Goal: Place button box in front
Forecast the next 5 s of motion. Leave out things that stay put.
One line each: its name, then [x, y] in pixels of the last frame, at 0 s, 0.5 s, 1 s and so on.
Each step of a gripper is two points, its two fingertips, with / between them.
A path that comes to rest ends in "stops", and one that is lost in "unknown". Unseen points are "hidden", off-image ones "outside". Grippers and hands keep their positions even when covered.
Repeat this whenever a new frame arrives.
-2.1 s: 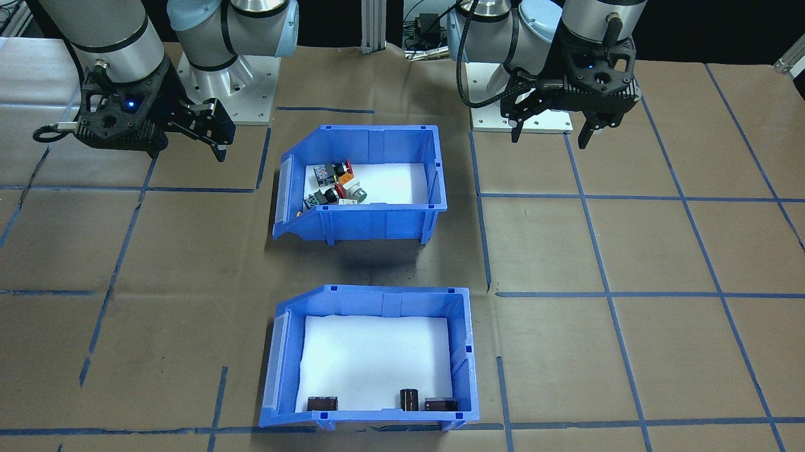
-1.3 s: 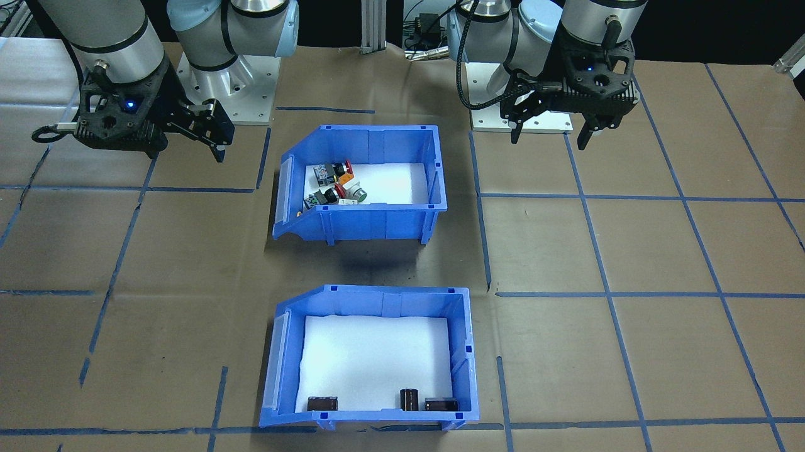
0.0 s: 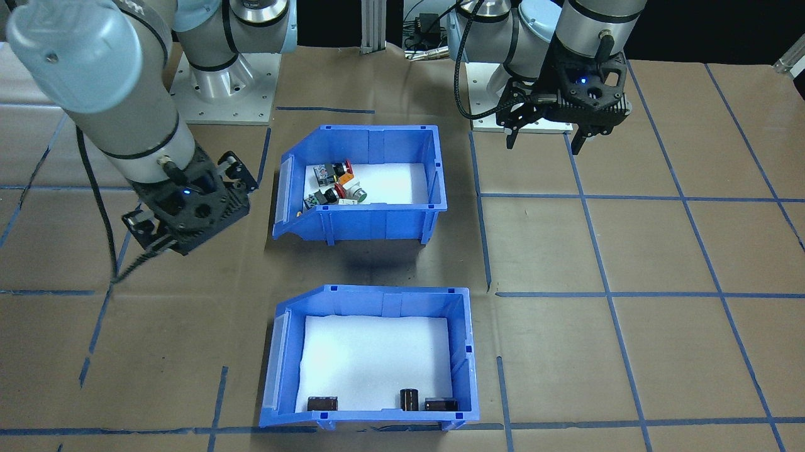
blue bin with buttons: [362, 183] [362, 183] [362, 183] [362, 183] [362, 183] [362, 183] [365, 187] [385, 210] [404, 233] [395, 269] [372, 311]
blue bin with black cylinders: [370, 357] [370, 357] [370, 357] [368, 358] [357, 363] [347, 368] [323, 371] [233, 363] [142, 354] [114, 325] [118, 286]
left gripper: [247, 201]/[161, 249] [332, 261]/[279, 296] [374, 292]/[347, 321] [400, 315]/[394, 338] [391, 317]/[386, 337] [382, 320]/[378, 336] [358, 321]/[354, 333] [256, 309]/[250, 321] [155, 297]/[145, 308] [123, 268]/[114, 279] [127, 232]/[118, 242]
right gripper: [509, 148]/[575, 153] [468, 146]/[524, 137] [425, 134]/[461, 120] [392, 124]/[409, 107] [392, 130]/[404, 115] [392, 135]/[399, 123] [393, 143]/[396, 133] [401, 166]/[405, 156] [410, 188]/[413, 178] [402, 224]/[406, 213] [386, 265]/[390, 254]

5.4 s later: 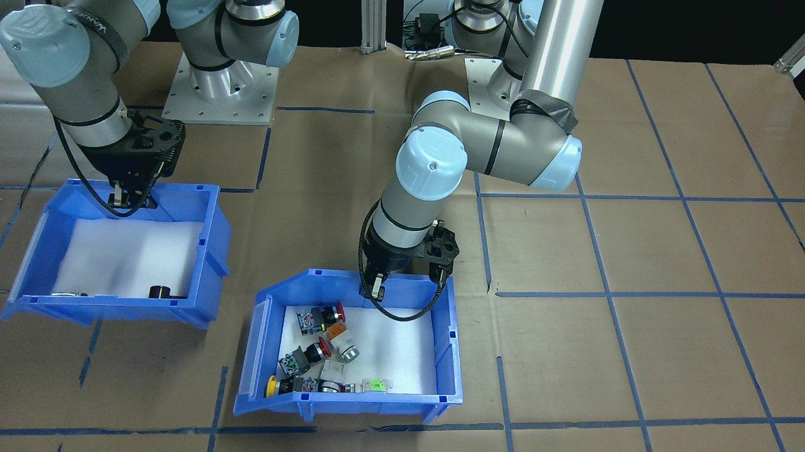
blue bin with black cylinders: [121, 254] [127, 241] [134, 228] [139, 221] [170, 204] [202, 187] [234, 183] [267, 183] [299, 184] [318, 188] [327, 193]
left gripper: [130, 202]/[122, 211] [139, 189]/[132, 197] [149, 177]/[141, 184] [156, 170]/[148, 177] [190, 155]/[183, 162] [225, 139]/[220, 146] [258, 135]/[253, 143] [288, 136]/[285, 145] [319, 138]/[318, 146] [339, 143]/[338, 152] [348, 150]/[347, 161]
right gripper: [372, 300]/[376, 288] [374, 303]/[378, 290] [376, 305]/[380, 293] [375, 309]/[380, 294] [397, 270]/[428, 259] [420, 230]/[479, 221] [443, 199]/[510, 195] [467, 173]/[533, 173] [490, 147]/[556, 151] [505, 143]/[570, 147] [514, 146]/[579, 151]

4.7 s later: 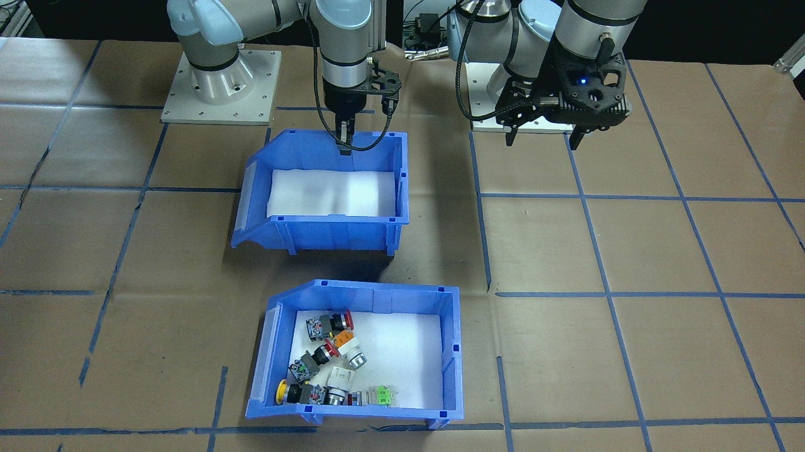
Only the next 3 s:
left gripper: [346, 147]/[345, 156] [350, 153]/[349, 165] [336, 134]/[331, 155] [281, 141]/[249, 169] [248, 151]/[199, 175] [232, 159]/[174, 171] [215, 166]/[148, 167]

